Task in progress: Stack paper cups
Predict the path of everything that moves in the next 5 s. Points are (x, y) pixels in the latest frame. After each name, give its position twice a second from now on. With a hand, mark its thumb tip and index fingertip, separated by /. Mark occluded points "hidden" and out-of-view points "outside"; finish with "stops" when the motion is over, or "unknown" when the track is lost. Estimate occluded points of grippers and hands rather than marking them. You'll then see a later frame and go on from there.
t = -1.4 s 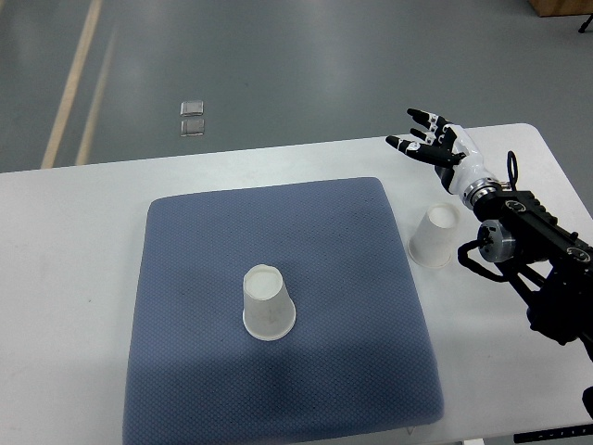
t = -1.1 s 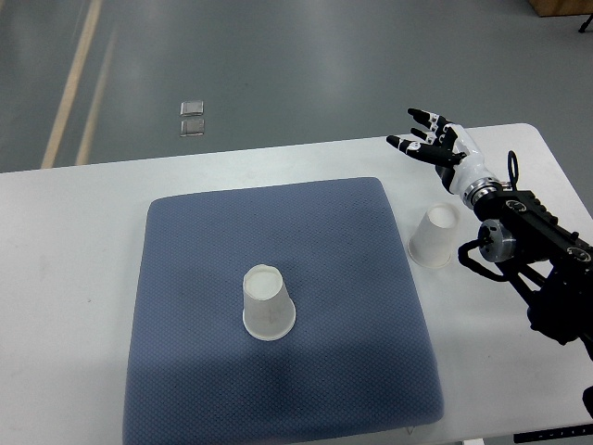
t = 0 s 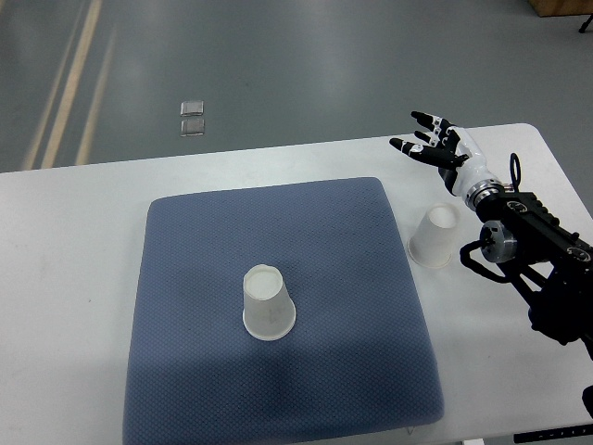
white paper cup: (435, 235) (435, 235) (435, 235) (435, 235) (435, 235) (435, 235) (435, 235) (434, 229) (414, 196) (340, 181) (285, 212)
five-fingered robot hand: (391, 142)/(412, 114) (397, 132)/(420, 103) (410, 108)/(422, 66) (415, 196)/(387, 143) (427, 212)/(397, 165) (439, 227)/(406, 186) (451, 243)/(416, 207) (449, 231)/(418, 201) (430, 196)/(400, 169) (363, 179)/(321, 152) (311, 207)/(260, 185)

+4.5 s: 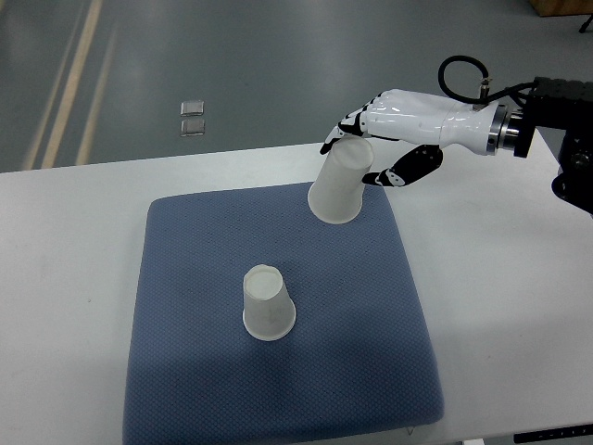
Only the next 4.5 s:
white paper cup: (340, 181) (285, 212) (257, 250) (263, 258) (268, 268) (269, 284) (267, 299) stops
five-fingered robot hand: (363, 179)/(322, 152) (311, 207)/(260, 185) (282, 243)/(227, 226) (285, 250)/(232, 237) (288, 260)/(237, 249) (293, 269)/(237, 256) (304, 254)/(249, 230) (341, 169)/(334, 125) (363, 146)/(379, 111) (374, 142)/(399, 118)

